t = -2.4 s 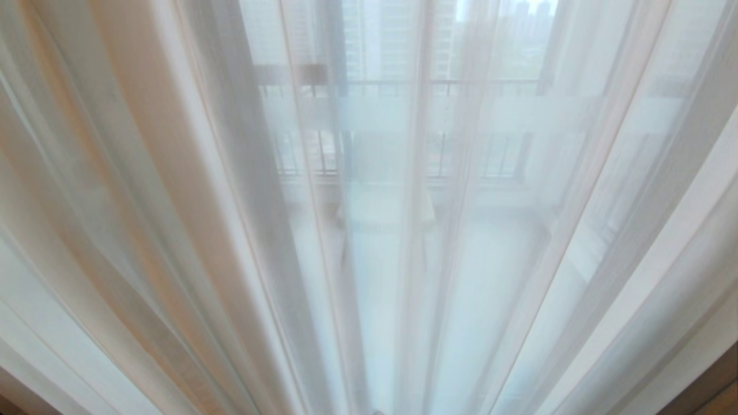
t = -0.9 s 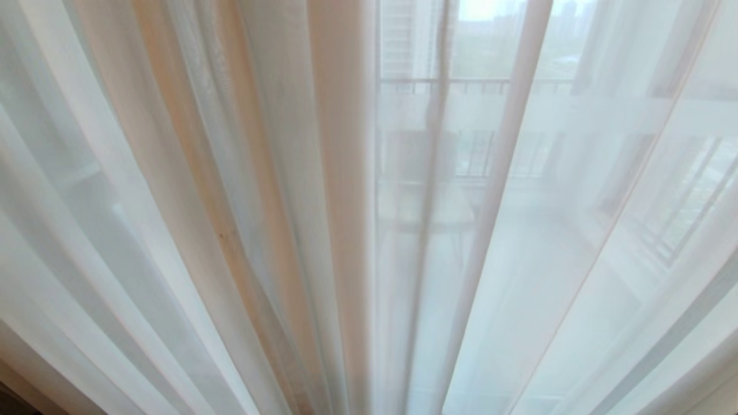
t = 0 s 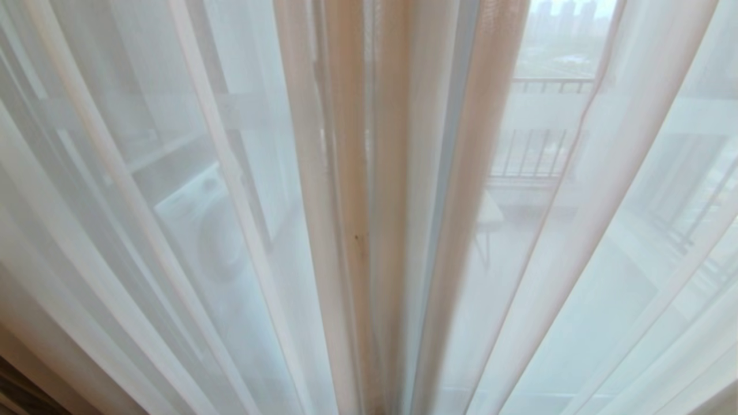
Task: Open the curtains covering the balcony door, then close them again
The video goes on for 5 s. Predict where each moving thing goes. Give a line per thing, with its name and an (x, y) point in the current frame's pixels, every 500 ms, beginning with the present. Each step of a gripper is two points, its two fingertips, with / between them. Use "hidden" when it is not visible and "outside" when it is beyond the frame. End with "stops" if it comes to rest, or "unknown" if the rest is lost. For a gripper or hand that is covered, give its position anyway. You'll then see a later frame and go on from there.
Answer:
brown blackout curtain: (37, 384) (43, 380) (50, 376) (54, 369) (59, 355) (63, 339) (66, 327) stops

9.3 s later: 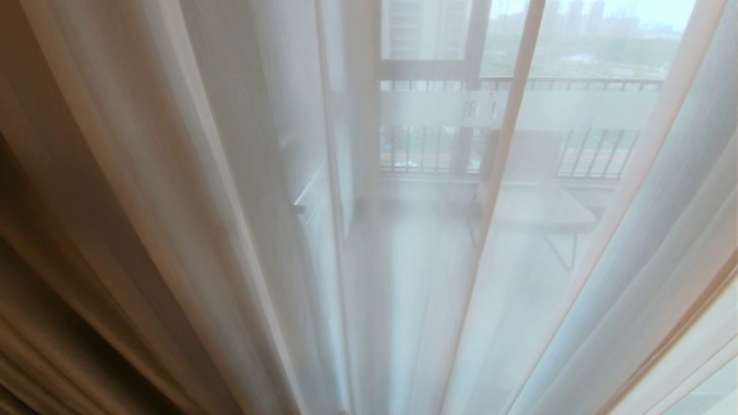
brown blackout curtain: (67, 325) (67, 325) (67, 325) (67, 325) (69, 323) (75, 316) (78, 294) (85, 271) (93, 247) (101, 241) (107, 238)

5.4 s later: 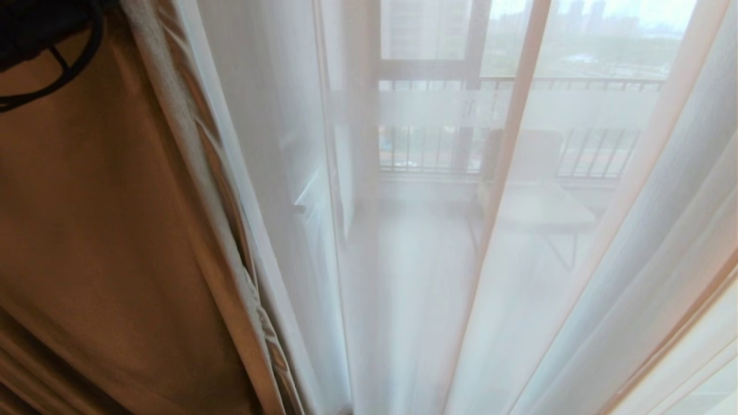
brown blackout curtain: (113, 235) (124, 233) (137, 233) (146, 232) (155, 231) (151, 231) (123, 235) (106, 241) (105, 237) (110, 232) (136, 219)
left gripper: outside outside outside outside outside (247, 3)/(242, 0) (163, 6)/(158, 2) (113, 16)/(107, 10) (107, 33)/(101, 27) (95, 55)/(89, 47) (60, 91)/(53, 83)

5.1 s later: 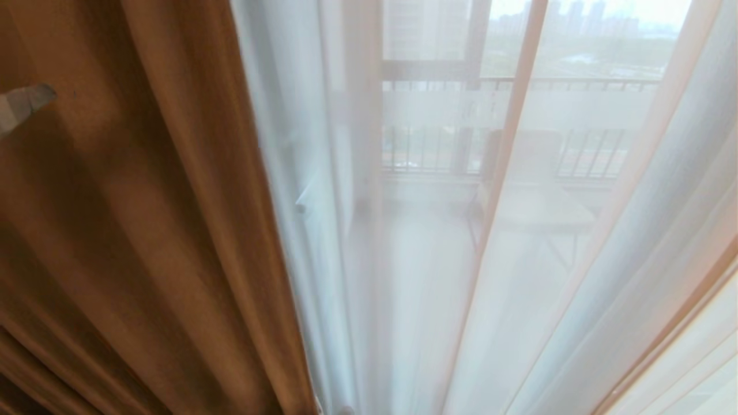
brown blackout curtain: (140, 218) (183, 209) (222, 203) (254, 200) (293, 197) (329, 197) (352, 200) (361, 204) (369, 207) stops
brown blackout curtain: hidden hidden hidden (724, 402) (716, 395) (708, 386) (701, 376) hidden hidden hidden hidden
left gripper: (55, 96)/(48, 88) (37, 108)/(31, 98) (32, 128)/(26, 119) (54, 167)/(47, 158) (87, 269)/(81, 261) (55, 352)/(50, 344) outside outside outside outside outside

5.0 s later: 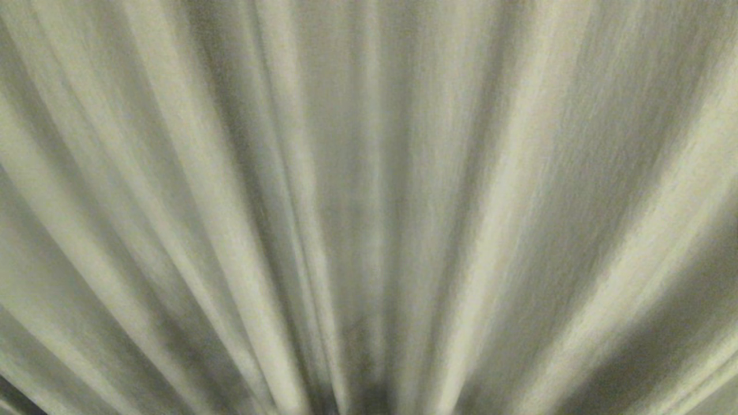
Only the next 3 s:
brown blackout curtain: (367, 207) (359, 205) (346, 201) (322, 197) (281, 198) (238, 203) (224, 204)
brown blackout curtain: hidden (704, 376) (685, 342) (667, 290) (638, 238) (605, 217) (593, 214)

